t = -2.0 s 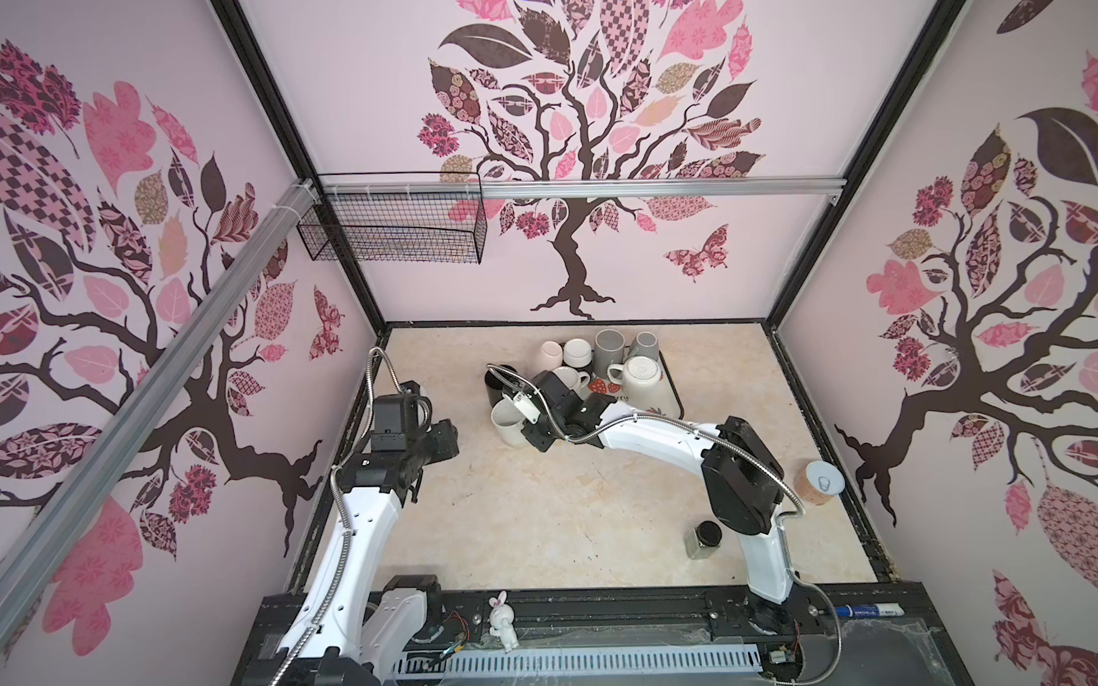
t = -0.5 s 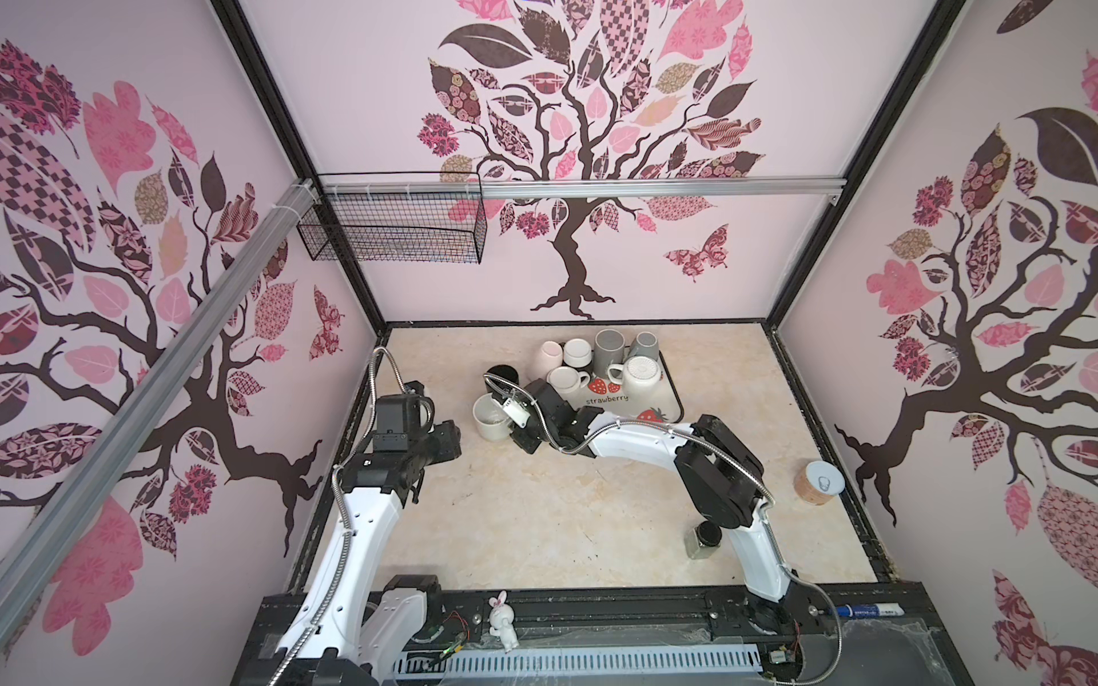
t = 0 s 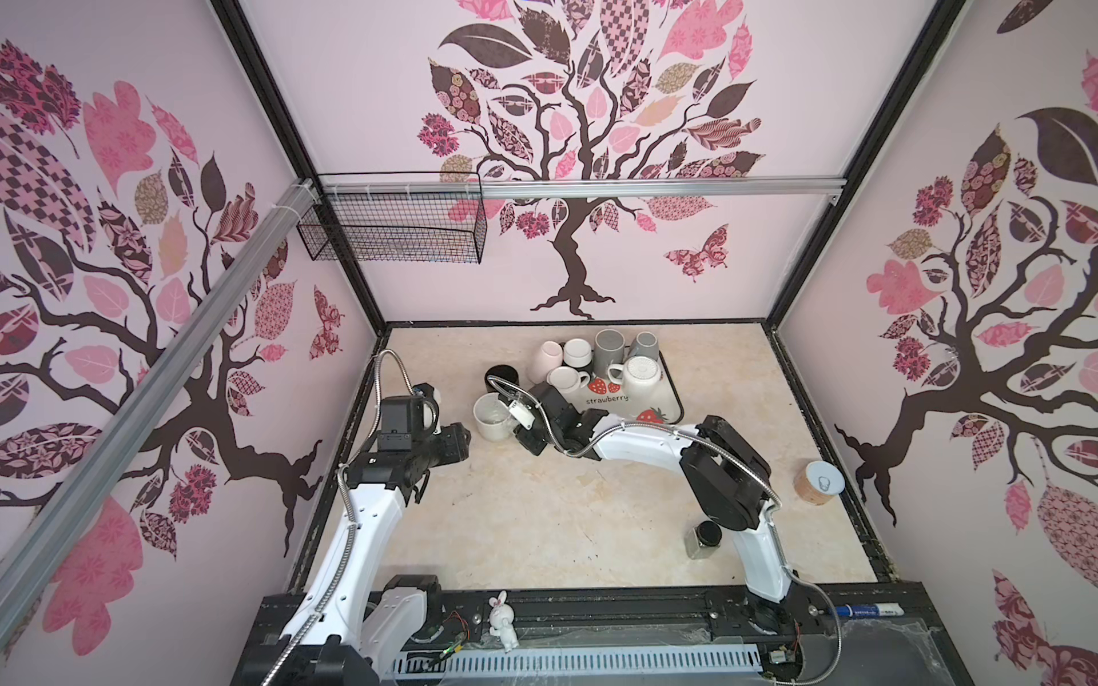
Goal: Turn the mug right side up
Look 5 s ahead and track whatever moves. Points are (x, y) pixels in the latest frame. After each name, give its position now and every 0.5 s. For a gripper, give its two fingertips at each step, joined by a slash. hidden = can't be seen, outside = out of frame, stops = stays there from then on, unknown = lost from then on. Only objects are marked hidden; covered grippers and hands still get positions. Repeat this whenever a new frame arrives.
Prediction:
left gripper: (468, 434)/(468, 451) (511, 438)/(507, 457) (540, 435)/(536, 456) (545, 430)/(541, 451) (554, 420)/(550, 440) (565, 401)/(562, 421) (577, 401)/(572, 420) (577, 413)/(571, 430) (574, 411)/(569, 428) (575, 410)/(569, 427) (566, 406)/(562, 422)
right gripper: (513, 436)/(522, 424) (553, 402)/(559, 388) (570, 380)/(569, 366) (570, 386)/(568, 373) (580, 392)/(576, 379) (588, 394)/(583, 382) (592, 393)/(587, 381) (598, 412)/(593, 402) (595, 387)/(590, 373) (592, 388)/(586, 374) (597, 414)/(590, 402)

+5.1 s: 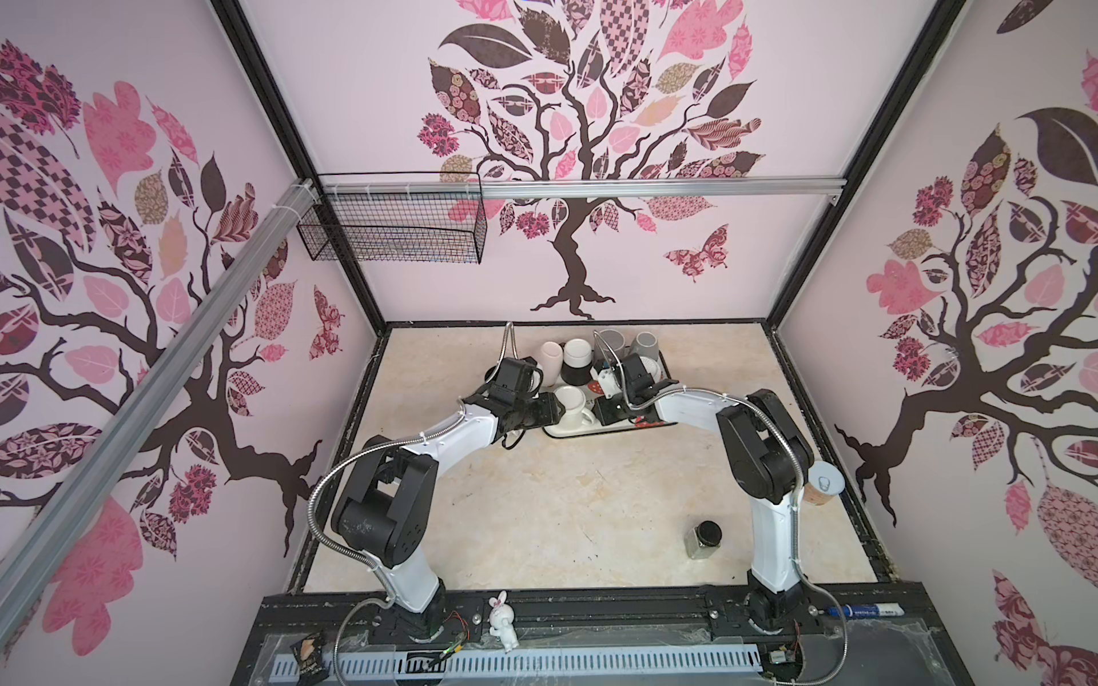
white mug with red interior: (571, 405) (571, 405) (568, 405) (568, 405) (571, 400) (580, 388) (592, 370) (582, 360) (576, 352) stops
left gripper: (563, 405)/(559, 420) (568, 406)/(563, 422) (563, 393)/(556, 412) (554, 394)/(549, 413) (551, 393)/(544, 413) (555, 394)/(547, 414) (566, 396)/(556, 415) (576, 382)/(566, 398) (582, 374)/(575, 386) stops
right gripper: (599, 420)/(592, 408) (602, 415)/(595, 403) (585, 418)/(578, 406) (582, 420)/(576, 410) (588, 417)/(583, 406) (596, 408)/(592, 397) (606, 393)/(604, 382) (597, 388)/(594, 377) (594, 381)/(590, 369) stops

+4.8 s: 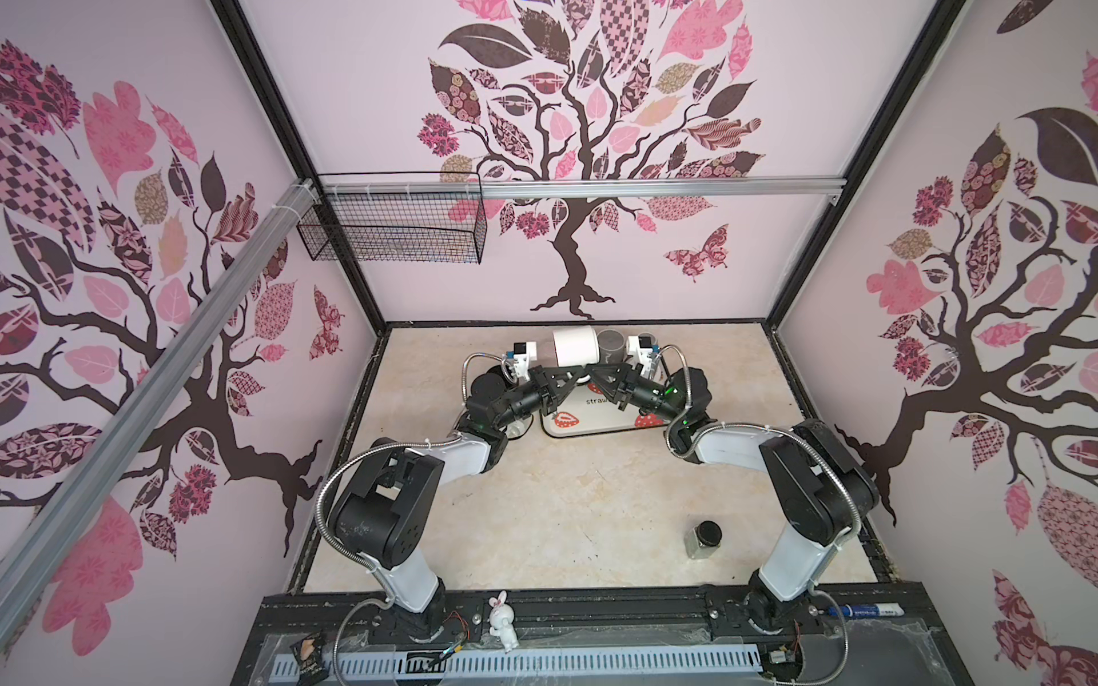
white mug with red interior: (576, 346) (554, 353) (468, 396) hidden hidden hidden hidden hidden hidden (489, 453) (489, 453)
left gripper: (583, 369)/(576, 381) (564, 374)/(559, 381) (483, 418)/(486, 431) (476, 470)/(474, 485) (496, 479)/(490, 494) (511, 465)/(504, 480) (521, 457)/(514, 470) (527, 452)/(521, 465) (523, 447)/(517, 461) (517, 443)/(512, 458) (513, 436)/(508, 455)
right gripper: (592, 384)/(588, 367) (588, 388)/(588, 374) (599, 397)/(595, 383) (601, 404)/(596, 393) (605, 411)/(600, 400) (611, 416)/(606, 404) (612, 414)/(607, 402) (614, 413)/(610, 399) (622, 399)/(621, 378) (624, 375)/(627, 352) (627, 371)/(630, 350)

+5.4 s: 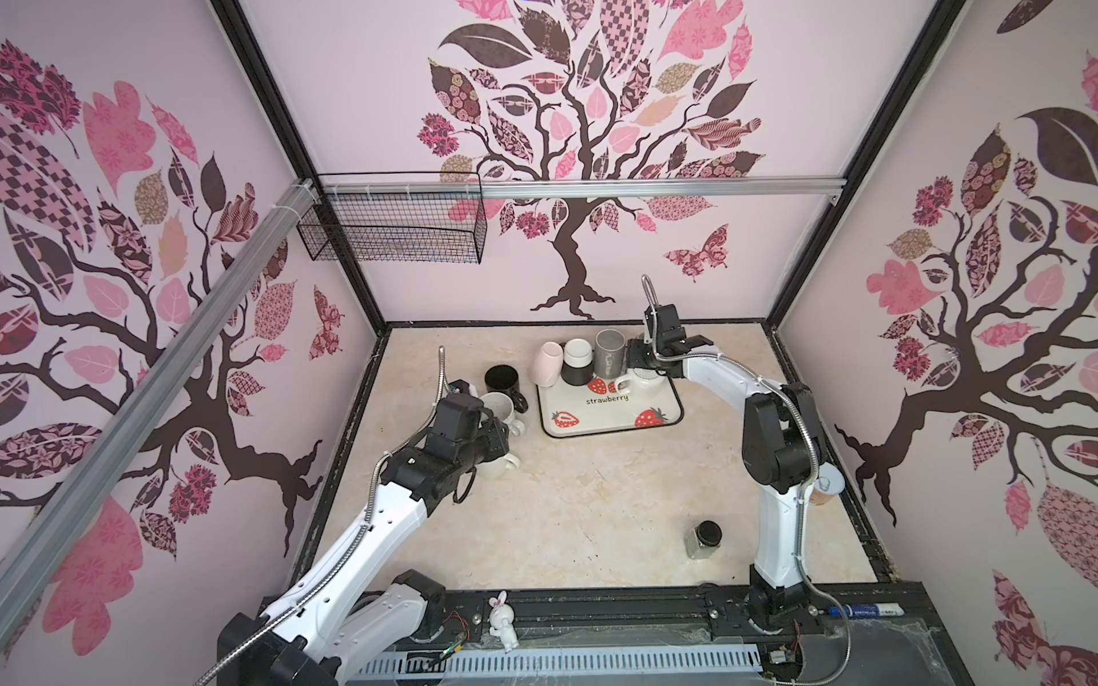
large white mug: (643, 381) (632, 395) (617, 406) (614, 403) hidden hidden hidden hidden (594, 389) stops
left gripper: (510, 430)/(506, 453) (514, 429)/(510, 453) (528, 430)/(522, 456) (571, 430)/(565, 452) (610, 428)/(603, 443) (626, 425)/(618, 437) (624, 421)/(616, 431) (619, 414)/(611, 426) (602, 406)/(597, 418) (587, 396)/(582, 410) (591, 392)/(585, 405)
right gripper: (630, 367)/(631, 348) (620, 383)/(622, 365) (603, 401)/(602, 385) (627, 408)/(624, 391) (645, 429)/(640, 414) (651, 437)/(646, 424) (649, 437)/(644, 424) (647, 439)/(641, 426) (645, 439)/(638, 425) (631, 436)/(624, 418) (615, 425)/(614, 406)

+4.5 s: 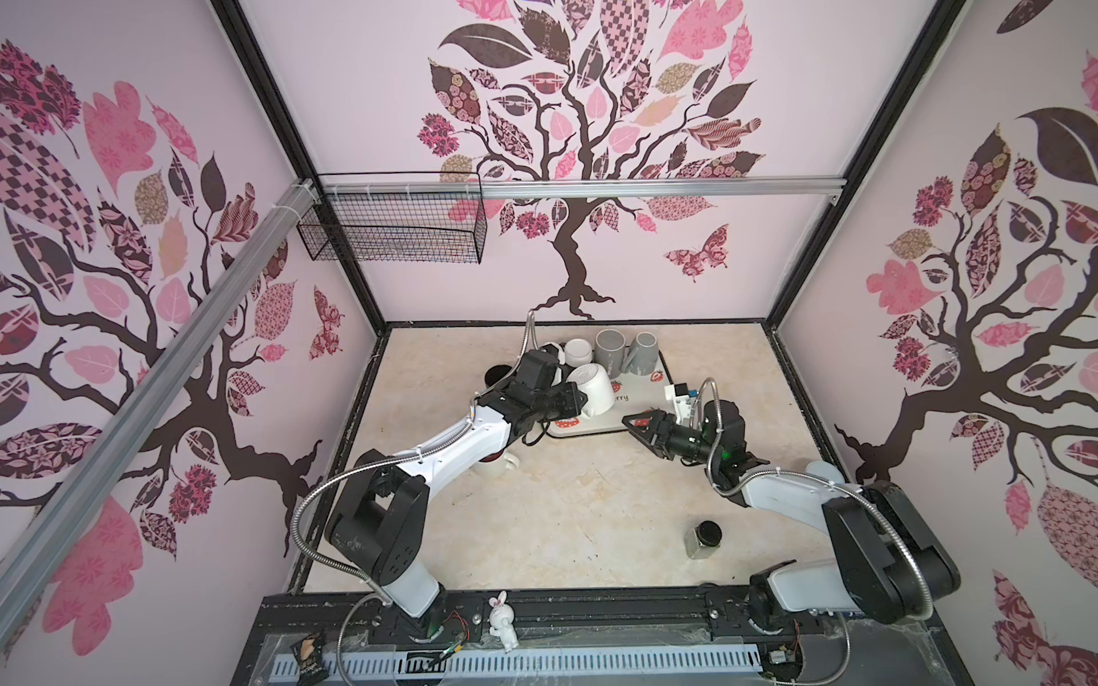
large white mug: (592, 389) (596, 383) (603, 375) (606, 371) (605, 376) (580, 408) (508, 518) (496, 499) stops
left gripper: (587, 396)/(582, 410) (591, 392)/(585, 405) (596, 387)/(589, 399) (597, 386)/(590, 397) (579, 394)/(572, 410) (508, 405)/(508, 437) (374, 456)/(391, 485) (376, 465)/(393, 492) (383, 463)/(399, 492) (401, 458)/(416, 488) (456, 449)/(464, 480)
right gripper: (631, 436)/(624, 418) (615, 425)/(614, 406) (604, 412)/(605, 393) (601, 404)/(600, 390) (606, 410)/(601, 398) (588, 442)/(585, 432) (530, 535)/(534, 523) (511, 520)/(516, 509) (506, 517)/(512, 505) (511, 508)/(517, 492) (580, 450)/(576, 431)

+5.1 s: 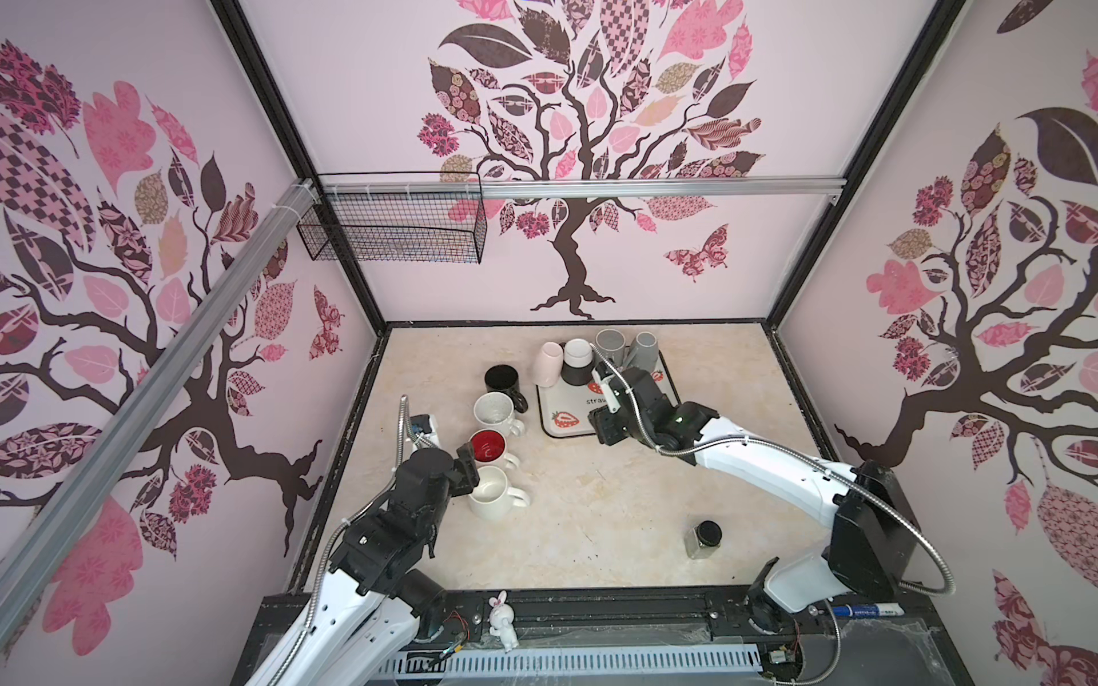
strawberry tray: (607, 393) (607, 393) (607, 393) (607, 393) (631, 402) (652, 410) stops
pink mug: (547, 362) (548, 363) (549, 363) (549, 365) (571, 377) (590, 388) (590, 388) (590, 388) (593, 392) (608, 412) (630, 429)
black and white mug: (578, 362) (578, 362) (578, 362) (578, 362) (601, 373) (621, 382) stops
large gray mug: (609, 353) (609, 353) (609, 353) (609, 353) (632, 362) (652, 369) stops
small gray mug: (643, 353) (643, 353) (643, 353) (643, 353) (665, 360) (683, 365) hidden hidden hidden hidden hidden
left gripper: (468, 448)/(475, 478) (491, 440)/(493, 469) (513, 432)/(511, 460) (525, 430)/(521, 456) (530, 429)/(526, 454) (537, 417)/(534, 443) (571, 380)/(568, 402) (586, 361)/(578, 377) (596, 369)/(584, 381) (608, 394)/(598, 406) (628, 413)/(616, 425)
right gripper: (597, 436)/(590, 417) (626, 426)/(621, 411) (654, 416)/(653, 406) (670, 412)/(670, 403) (696, 418)/(697, 409) (716, 411)/(718, 399) (662, 405)/(664, 387) (631, 410)/(631, 393) stops

